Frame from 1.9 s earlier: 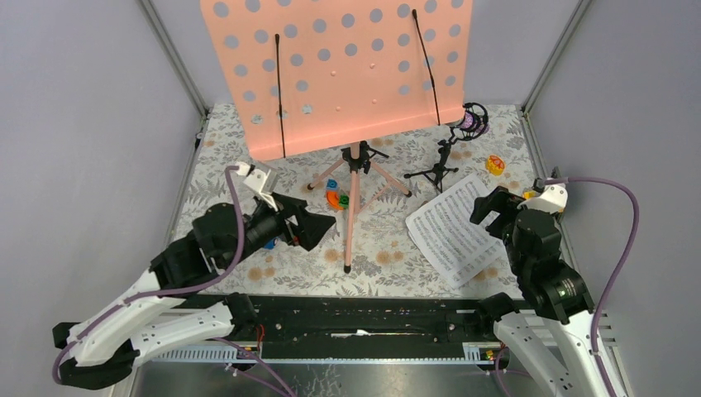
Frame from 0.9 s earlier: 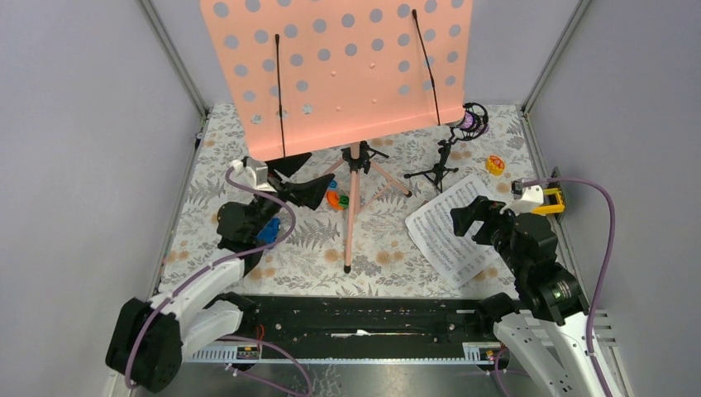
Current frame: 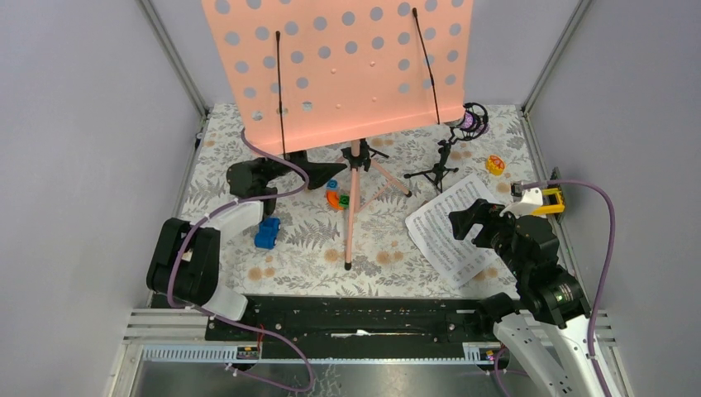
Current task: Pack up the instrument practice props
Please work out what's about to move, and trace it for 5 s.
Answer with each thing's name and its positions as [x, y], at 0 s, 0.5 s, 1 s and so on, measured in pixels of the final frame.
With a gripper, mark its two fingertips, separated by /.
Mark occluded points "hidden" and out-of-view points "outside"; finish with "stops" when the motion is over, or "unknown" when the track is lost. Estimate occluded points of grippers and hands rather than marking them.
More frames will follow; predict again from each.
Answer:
robot's left gripper: [339, 133]/[345, 162] [344, 136]/[348, 162] [328, 149]/[336, 177] [325, 134]/[335, 153] [334, 120]/[340, 143] [352, 122]/[355, 146] [360, 127]/[364, 145] [362, 125]/[365, 141] [366, 130]/[368, 142] [367, 137]/[368, 139] [365, 139]/[366, 144]
robot's right gripper: [451, 213]/[480, 216] [451, 214]/[480, 218] [451, 215]/[481, 219] [451, 215]/[481, 219] [452, 216]/[481, 219] [451, 216]/[481, 219] [451, 216]/[481, 219] [452, 217]/[481, 221] [452, 218]/[481, 221] [452, 218]/[481, 221] [421, 208]/[440, 206]

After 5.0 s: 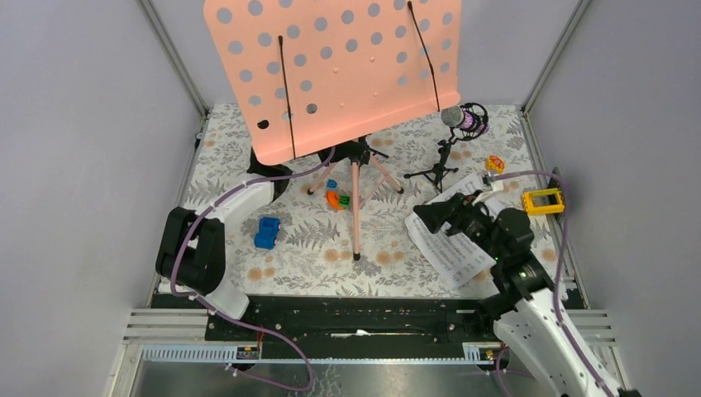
robot's right gripper: [415, 206]/[431, 203] [371, 172]/[381, 163] [363, 152]/[364, 151] [359, 157]/[359, 157] [362, 165]/[363, 163] [377, 190]/[397, 169] [383, 184]/[404, 185] [372, 166]/[377, 175] [375, 162]/[377, 170] [371, 159]/[372, 161] [367, 162]/[367, 162]

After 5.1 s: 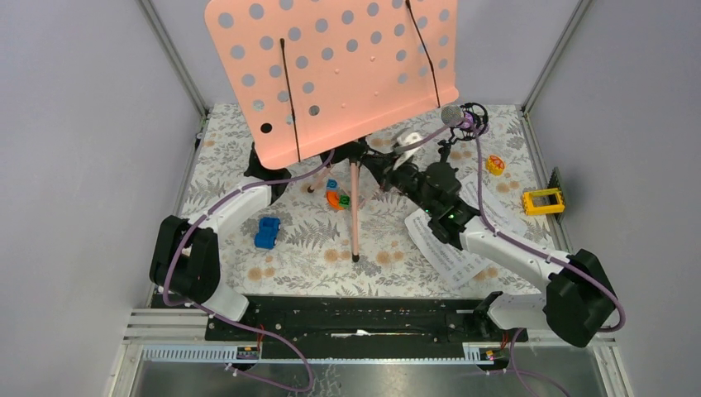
pink perforated music stand: [340, 94] [352, 94] [354, 95] [357, 97] [357, 97] [355, 97] [351, 96] [345, 94] stops
robot's left gripper: [366, 142]/[367, 147] [371, 143]/[373, 148] [373, 144]/[375, 149] [374, 144]/[376, 149] [373, 143]/[375, 148] [373, 143]/[375, 148] [374, 144]/[376, 149] [368, 142]/[370, 147] [370, 142]/[371, 147] [367, 139]/[370, 151] [355, 149]/[362, 172]
robot's right gripper: [362, 159]/[363, 159] [368, 162]/[368, 162] [359, 190]/[381, 167] [401, 161]/[419, 169] [379, 157]/[376, 171] [370, 159]/[370, 160] [373, 160]/[373, 160] [367, 160]/[368, 157] [374, 164]/[375, 154] [376, 193]/[406, 170] [363, 233]/[389, 218]

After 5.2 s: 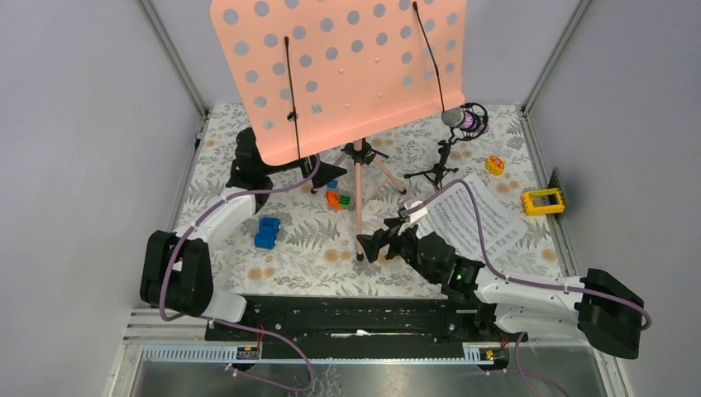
pink perforated music stand: [345, 92] [348, 93] [353, 96] [352, 110] [354, 124] [359, 128] [365, 132] [372, 137] [370, 129] [372, 117] [347, 114]
robot's left gripper: [339, 144]/[348, 170] [339, 156]/[346, 175] [348, 165]/[350, 175] [359, 188]/[360, 191] [361, 205]/[362, 208] [363, 208]/[364, 210] [364, 208]/[365, 211] [364, 208]/[367, 214] [348, 224]/[359, 240] [339, 224]/[352, 241] [320, 216]/[338, 230]
robot's right gripper: [358, 235]/[384, 220] [346, 211]/[373, 202] [358, 199]/[363, 197] [370, 206]/[373, 205] [369, 218]/[371, 216] [366, 222]/[381, 211] [369, 212]/[399, 196] [352, 200]/[383, 185] [349, 188]/[375, 179] [353, 201]/[372, 194] [346, 203]/[360, 195]

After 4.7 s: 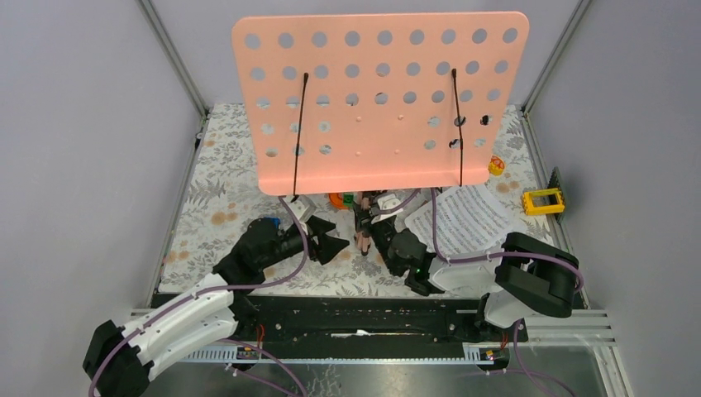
pink perforated music stand: [379, 113] [310, 115] [234, 115] [240, 136] [258, 169] stops
robot's left gripper: [336, 225]/[349, 241] [300, 222]/[318, 230] [276, 235]/[289, 237] [269, 244]/[281, 244] [265, 244]/[279, 244] [259, 236]/[281, 233] [266, 221]/[296, 217] [287, 207]/[318, 206] [306, 195]/[336, 197] [333, 170]/[358, 180] [354, 144]/[375, 156]
robot's right gripper: [353, 200]/[368, 195] [326, 207]/[339, 197] [294, 220]/[306, 210] [281, 218]/[294, 209] [284, 217]/[297, 209] [272, 203]/[294, 189] [300, 203]/[327, 186] [363, 240]/[392, 226] [391, 232]/[421, 218] [407, 240]/[437, 225] [413, 241]/[443, 226]

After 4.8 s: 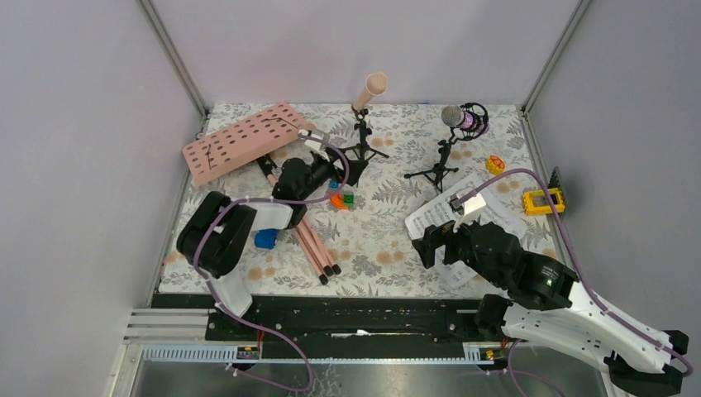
beige microphone on black tripod: [366, 120] [368, 118] [368, 118] [365, 118] [371, 171] [358, 201] [353, 210] [350, 213] [351, 213] stops
robot's left gripper: [346, 150]/[367, 161] [360, 133]/[380, 146] [361, 127]/[378, 136] [372, 136]/[376, 139] [384, 187]/[387, 190] [367, 207]/[370, 212] [365, 212]/[367, 217] [361, 215]/[364, 219] [360, 216]/[363, 220] [364, 215]/[367, 219] [376, 221]/[378, 226]
robot's right gripper: [413, 241]/[443, 226] [410, 243]/[440, 228] [407, 246]/[436, 230] [405, 246]/[435, 230] [406, 246]/[435, 230] [398, 241]/[425, 223] [368, 231]/[391, 202] [350, 204]/[376, 175] [330, 183]/[352, 158] [335, 183]/[344, 171] [348, 192]/[357, 179]

